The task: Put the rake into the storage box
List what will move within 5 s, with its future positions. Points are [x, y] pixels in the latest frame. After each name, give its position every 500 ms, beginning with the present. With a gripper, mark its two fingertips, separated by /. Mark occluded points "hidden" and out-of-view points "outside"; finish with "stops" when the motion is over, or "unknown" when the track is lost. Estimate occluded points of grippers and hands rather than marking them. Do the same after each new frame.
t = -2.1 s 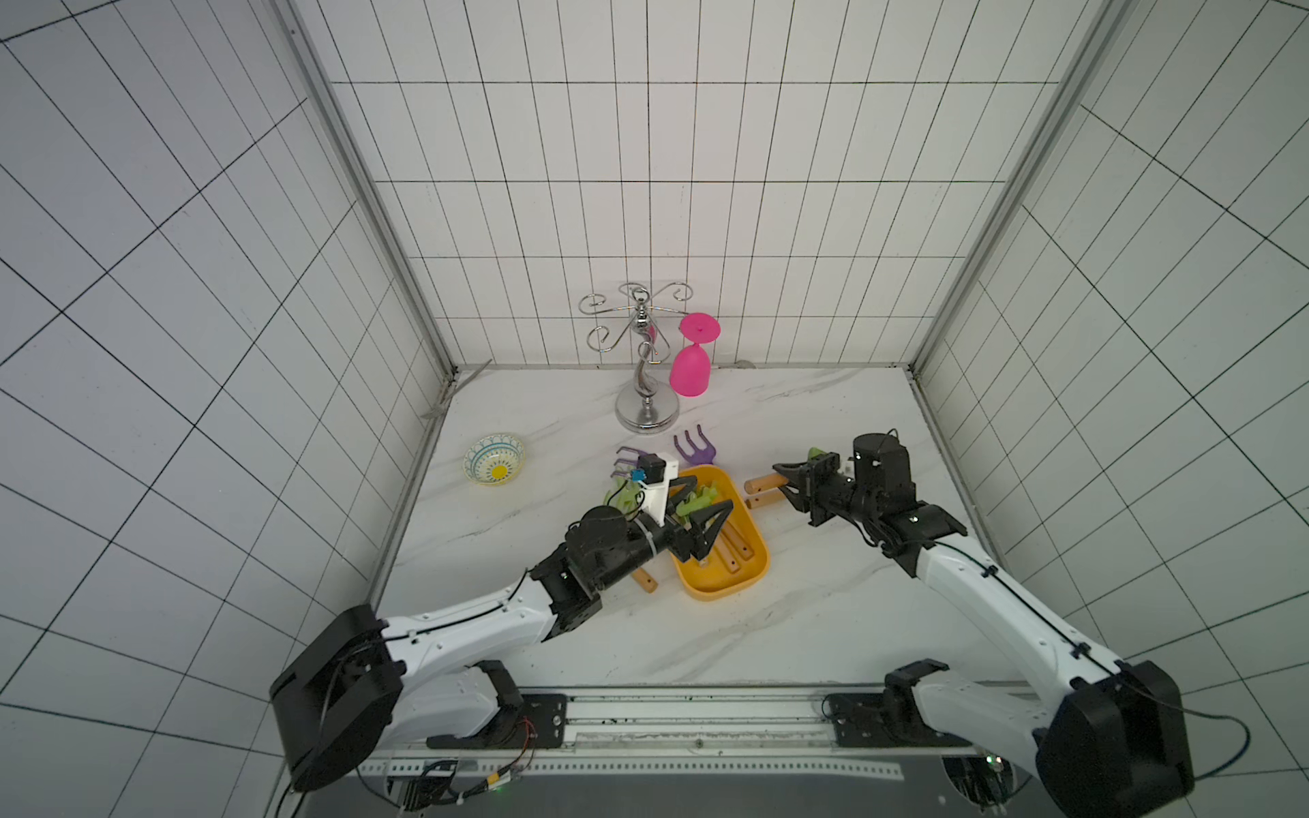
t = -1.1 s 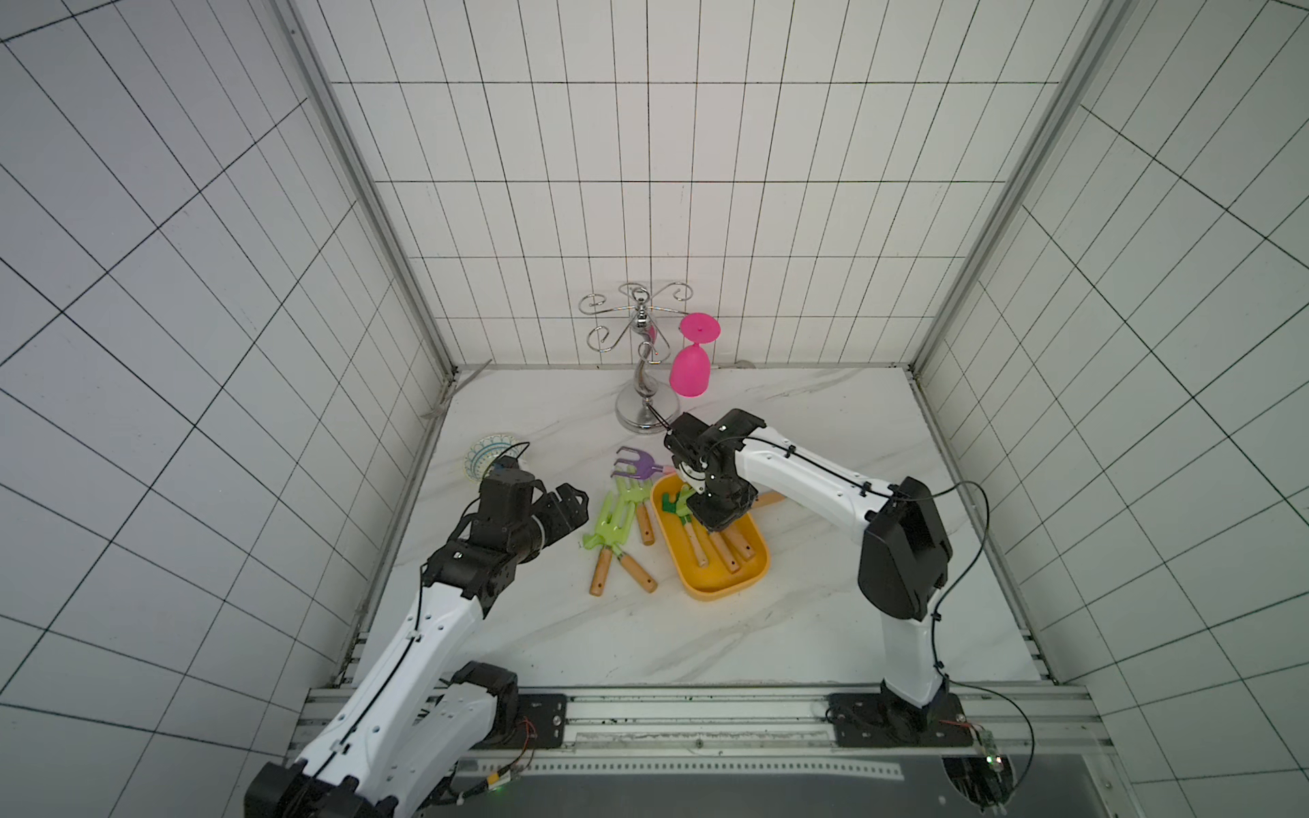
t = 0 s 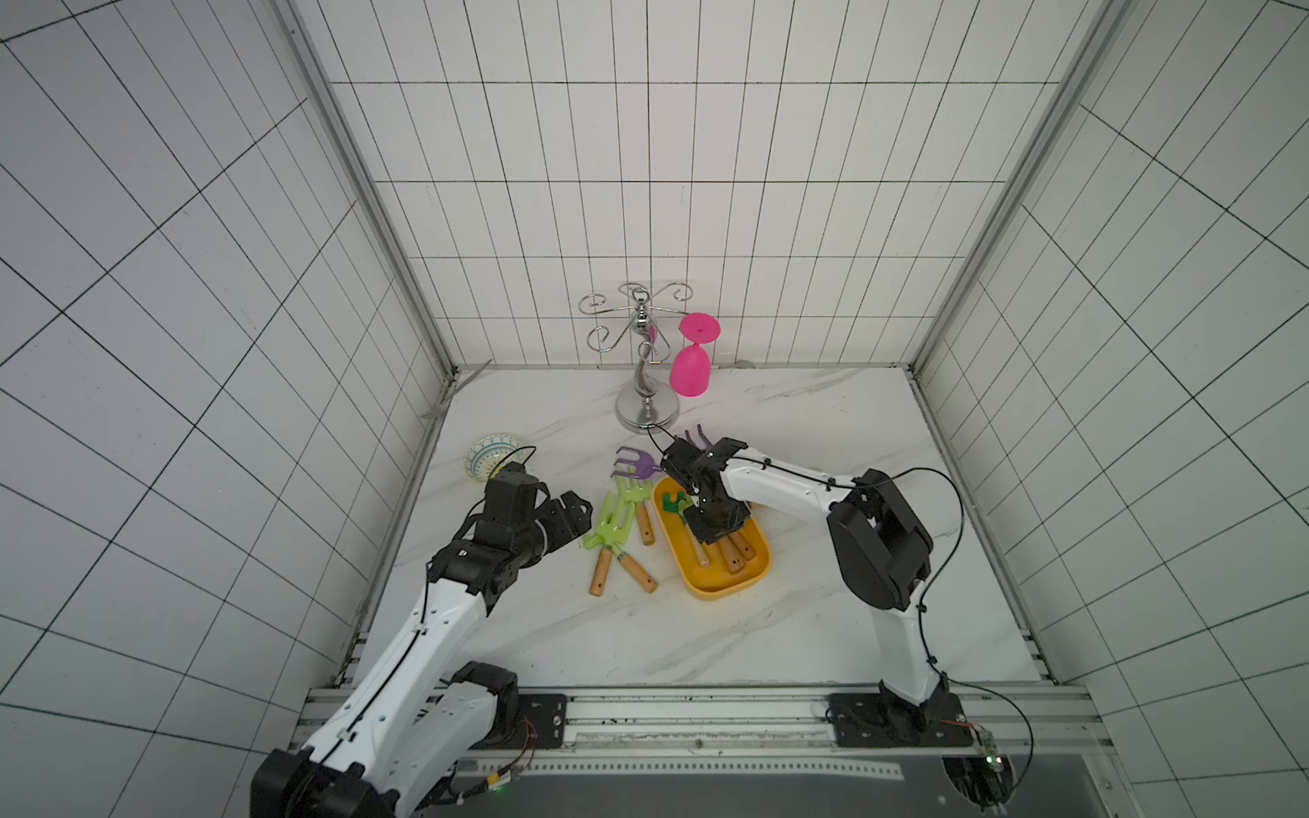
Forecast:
light green rake with wooden handle: [608, 546] [608, 546] [609, 544] [609, 535] [606, 525] [582, 506] [562, 495] [556, 491] [554, 491] [563, 489] [588, 508]
light green rake with wooden handle: [622, 558] [622, 558] [622, 556] [625, 549] [630, 542] [627, 542] [624, 540] [620, 538] [626, 538] [667, 520] [706, 521]
robot's left gripper: [552, 530]/[589, 507] [554, 553]/[591, 532] [573, 583]/[604, 572] [596, 572]/[612, 568] [601, 560]/[612, 558] [585, 531]/[596, 528] [567, 528]/[578, 525] [559, 525]/[570, 521] [560, 524]/[571, 521] [570, 519]/[581, 516] [603, 546]/[613, 543]
robot's right gripper: [710, 537]/[724, 530] [707, 523]/[732, 510] [679, 531]/[701, 512] [663, 552]/[683, 535] [661, 563]/[679, 545] [643, 562]/[657, 542] [627, 550]/[639, 531] [631, 554]/[639, 541] [634, 553]/[640, 543] [668, 531]/[676, 522] [731, 515]/[741, 509]

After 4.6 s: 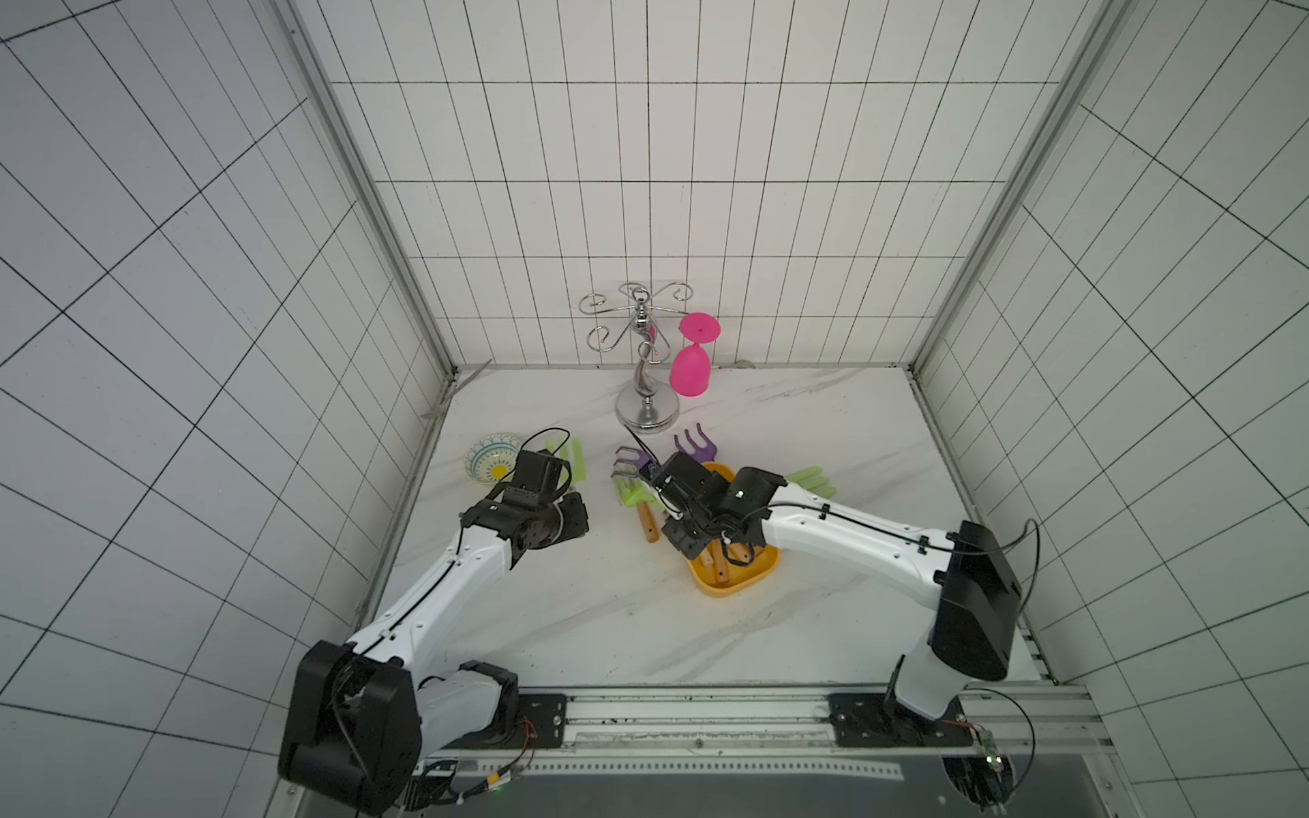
light green rake with wooden handle: [565, 489] [594, 512] [610, 524] [616, 526] [616, 525] [623, 511] [669, 511] [685, 513] [689, 520] [689, 532] [689, 534]
light green rake with wooden handle: [677, 515] [713, 522] [726, 529] [722, 533] [722, 531] [722, 530] [719, 530] [707, 530] stops
robot's left gripper: [574, 521]/[585, 518] [605, 549]/[615, 546] [614, 553]/[624, 550] [623, 553]/[633, 550] [619, 559]/[629, 556] [626, 543]/[637, 541] [665, 553]/[676, 552] [677, 542]/[687, 542] [680, 552]/[690, 551] [679, 555]/[702, 550] [659, 529]/[691, 526]
robot's right gripper: [678, 527]/[686, 518] [736, 522]/[746, 516] [737, 546]/[747, 540] [731, 540]/[741, 534] [726, 541]/[750, 528] [765, 492]/[794, 485] [768, 515]/[795, 514] [745, 539]/[770, 539] [766, 526]/[794, 527] [773, 501]/[800, 510] [763, 492]/[788, 504]

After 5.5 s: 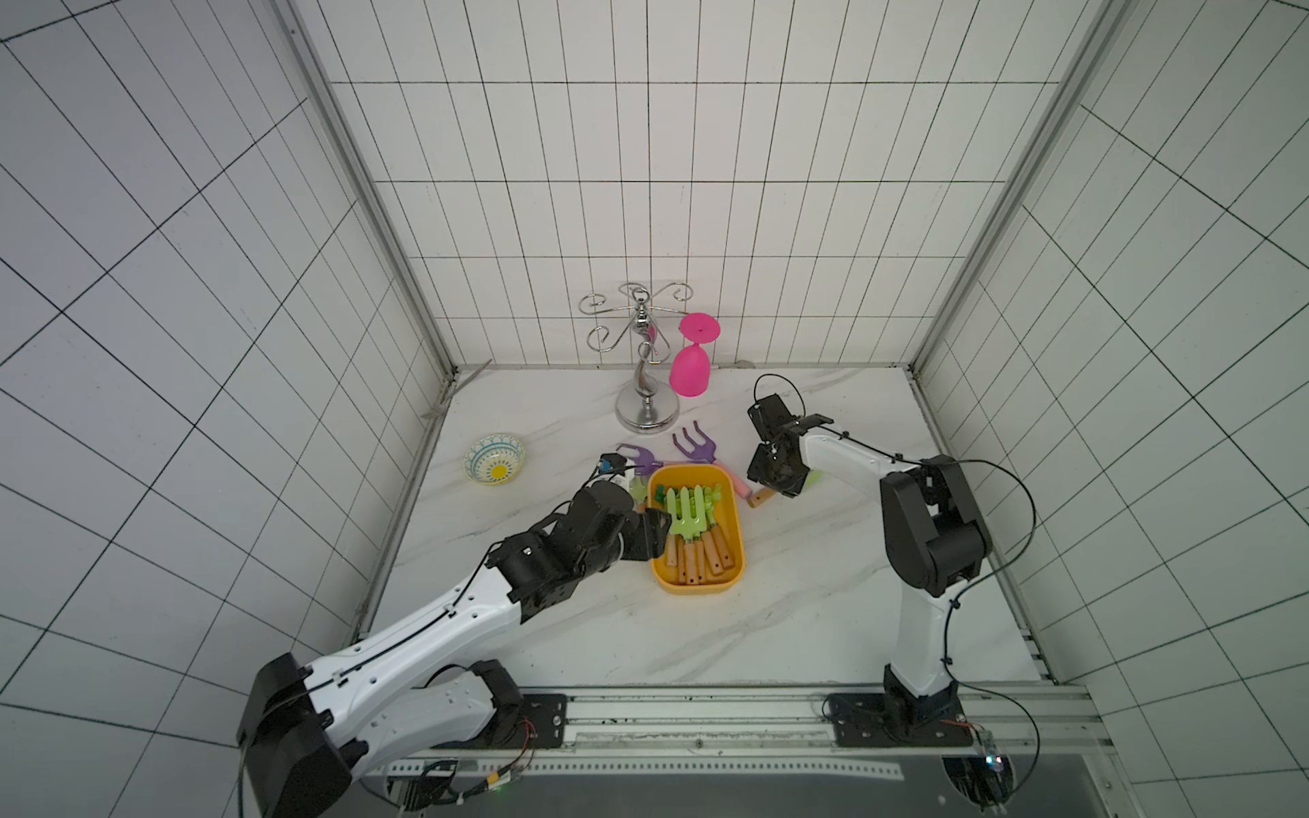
light green rake with wooden handle: [785, 483] [779, 479] [796, 489] [746, 479] [719, 494] [713, 515] [714, 524] [721, 530] [727, 530] [731, 531] [736, 539]
robot's left gripper: [634, 519]/[669, 519] [615, 516]/[651, 514] [607, 526]/[643, 524] [620, 545]/[652, 544] [624, 546]/[655, 544] [625, 552]/[655, 549] [627, 552]/[657, 550] [645, 547]/[674, 548] [673, 567]/[698, 573] [637, 500]/[673, 501] [623, 525]/[655, 522]
robot's right gripper: [759, 478]/[780, 488] [771, 496]/[784, 500] [794, 507]/[805, 508] [750, 498]/[762, 497] [711, 508]/[722, 508] [710, 532]/[720, 533] [709, 537]/[729, 538] [742, 516]/[765, 516] [750, 522]/[773, 521] [748, 539]/[756, 538] [757, 554]/[760, 554]

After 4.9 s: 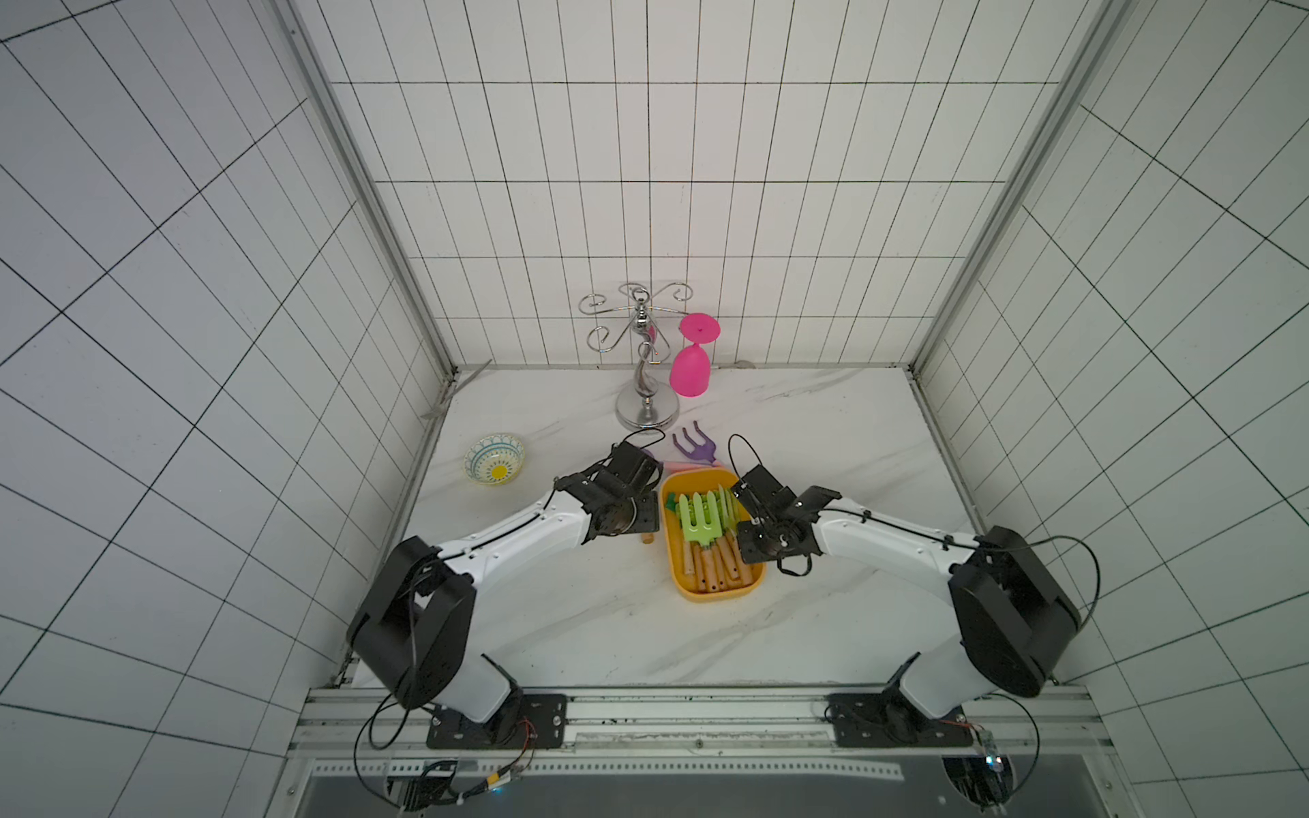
light green rake with wooden handle: [642, 507] [642, 507] [642, 510] [658, 521] [700, 519] [706, 532] [710, 540] stops
robot's left gripper: [621, 516]/[653, 514] [631, 527]/[660, 525] [643, 530]/[653, 529] [643, 558]/[654, 557] [688, 563]/[700, 562] [717, 567]/[728, 566] [708, 576]/[718, 575] [698, 576]/[725, 573] [664, 516]/[706, 508] [618, 484]/[656, 479] [655, 517]/[682, 516]
robot's right gripper: [751, 548]/[755, 547] [759, 555]/[778, 554] [767, 547]/[790, 546] [775, 551]/[798, 550] [791, 568]/[813, 566] [796, 577]/[819, 574] [796, 579]/[818, 576] [792, 577]/[815, 574] [768, 551]/[793, 548] [734, 483]/[756, 479] [747, 461]/[768, 458]

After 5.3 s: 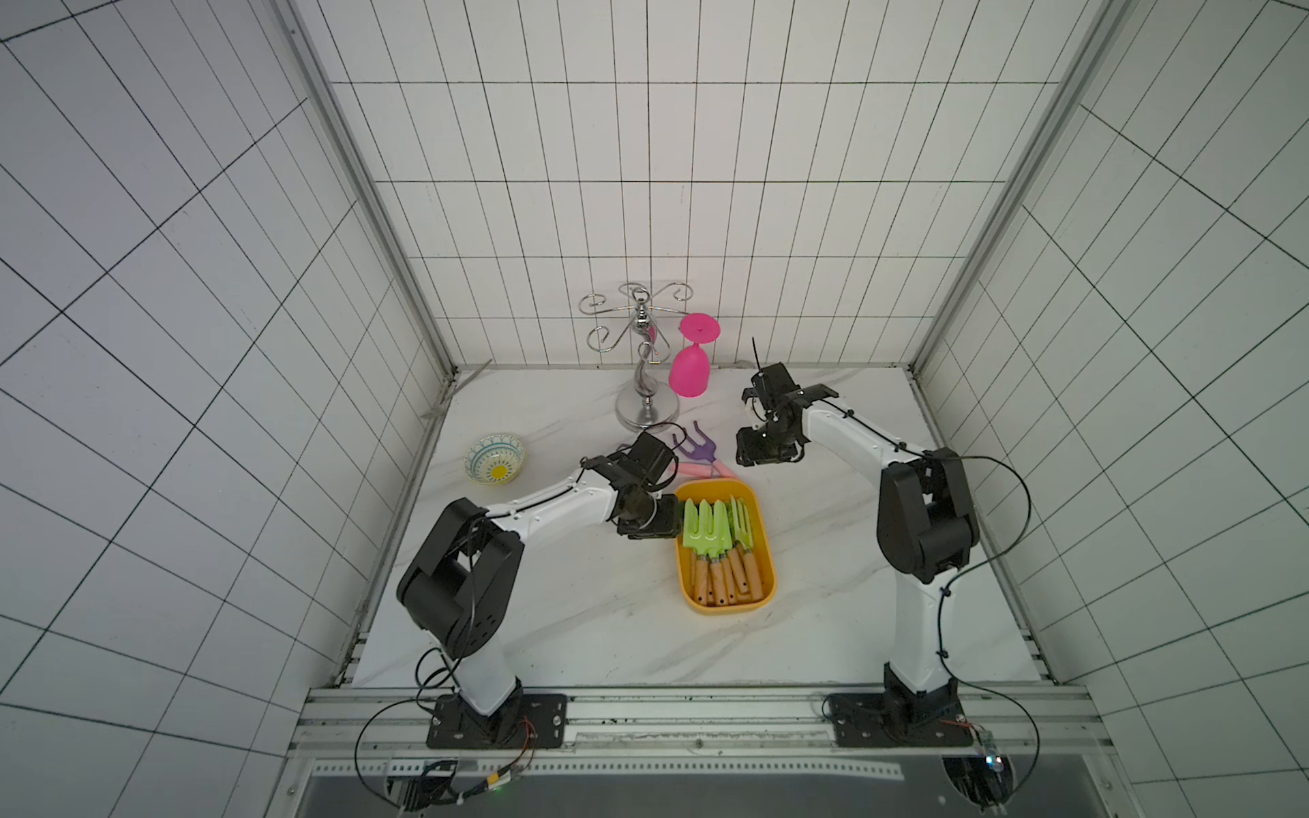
orange storage box: [722, 546] [701, 547] [679, 547] [677, 546] [680, 546] [690, 546] [697, 546] [697, 546] [697, 546] [698, 546] [709, 544]
light green rake with wooden handle: [714, 552] [691, 552] [671, 552] [669, 552] [672, 552] [682, 552] [689, 552] stops
light green rake with wooden handle: [728, 550] [707, 551] [685, 551] [683, 550] [686, 550] [696, 550] [704, 550] stops
light green rake with wooden handle: [710, 550] [689, 550] [669, 550] [667, 550] [670, 550] [679, 550] [685, 550] stops
light green rake with wooden handle: [744, 546] [724, 547] [703, 547] [700, 546] [703, 545] [712, 544] [718, 544] [718, 544] [718, 544] [720, 544] [730, 545]
purple rake with pink handle: [712, 464] [712, 464] [712, 464] [714, 464] [725, 456] [726, 466] [706, 511] [707, 526] [713, 535] [717, 541] [726, 542]
dark green rake with wooden handle: [691, 544] [672, 544] [653, 544] [650, 544] [653, 544] [661, 545] [667, 546] [667, 546] [667, 546] [668, 546] [678, 544]
robot's left gripper: [658, 532]/[679, 531] [651, 528]/[663, 528] [618, 531]/[633, 531] [606, 520]/[628, 519] [602, 547]/[622, 545] [631, 563]/[648, 562] [626, 558]/[643, 557] [619, 560]/[637, 558] [617, 560]/[636, 559] [610, 544]/[634, 542] [623, 547]/[644, 547]
robot's right gripper: [737, 460]/[758, 458] [717, 474]/[736, 469] [721, 482]/[739, 476] [724, 481]/[733, 477] [733, 488]/[743, 484] [724, 487]/[735, 485] [708, 538]/[719, 536] [709, 553]/[720, 551] [720, 573]/[736, 568] [723, 543]/[747, 533] [756, 499]/[781, 496]

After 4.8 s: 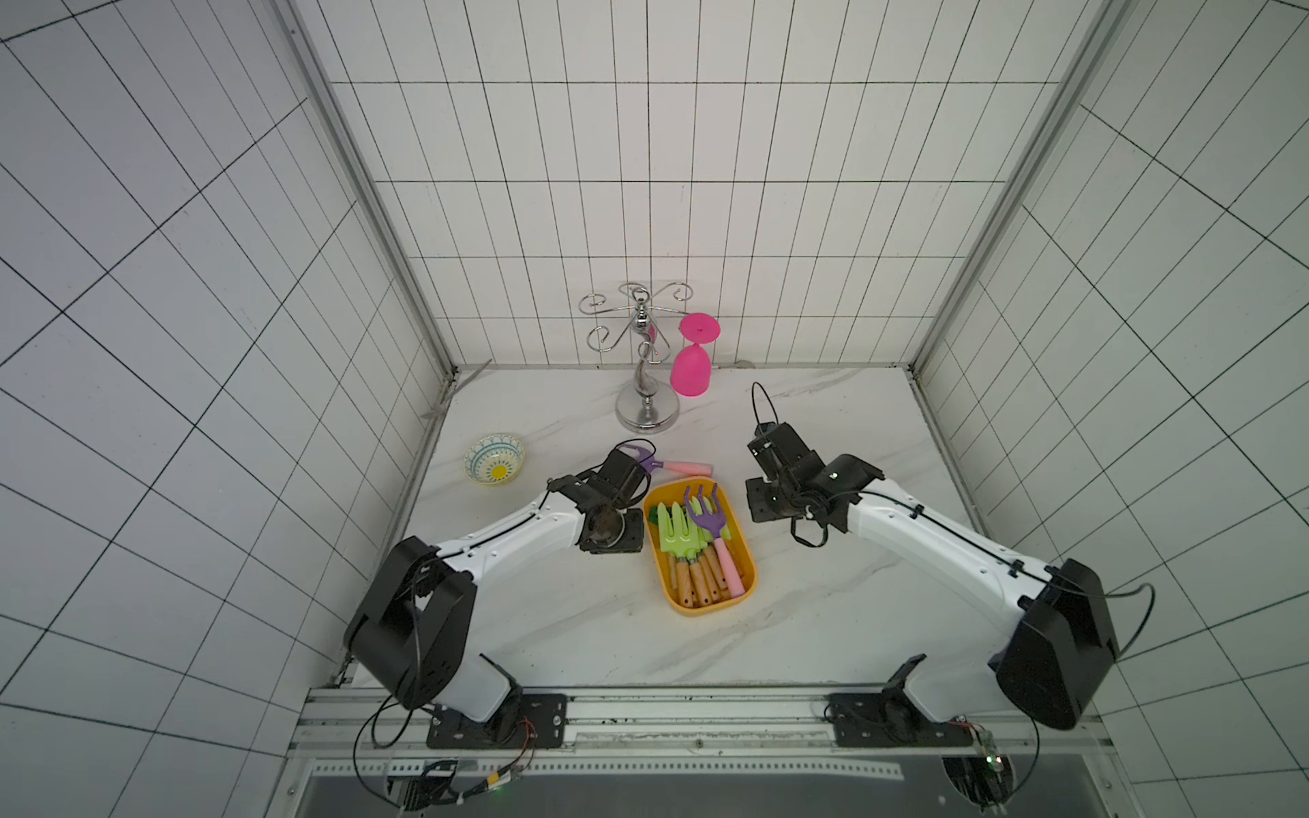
orange storage box: [700, 546] [722, 542] [738, 539] stops
light green rake with wooden handle: [691, 552] [710, 548] [726, 545] stops
light green rake with wooden handle: [706, 550] [726, 546] [741, 545] stops
light green rake with wooden handle: [687, 550] [708, 546] [724, 543] stops
light green rake with wooden handle: [722, 544] [742, 546] [760, 545] stops
purple rake with pink handle: [718, 542] [738, 542] [753, 543] stops
purple rake with pink handle: [663, 464] [663, 464] [663, 464] [663, 464] [663, 466] [666, 470] [653, 474] [631, 489] [628, 493] [628, 493] hidden
dark green rake with wooden handle: [669, 546] [691, 540] [709, 535] stops
robot's left gripper: [616, 542]/[638, 541] [649, 543]/[669, 543] [676, 538]/[697, 538] [652, 469]/[678, 461] [669, 466]/[691, 452] [668, 473]/[687, 458] [659, 479]/[668, 472] [621, 502]/[636, 499] [612, 523]/[644, 519] [613, 533]/[642, 530] [614, 527]/[625, 527]
robot's right gripper: [749, 501]/[773, 496] [761, 504]/[784, 504] [772, 513]/[793, 515] [781, 495]/[805, 497] [789, 501]/[815, 503] [792, 511]/[818, 513] [788, 511]/[813, 513] [786, 514]/[811, 518] [781, 514]/[806, 517] [784, 518]/[810, 521] [785, 526]/[810, 529]

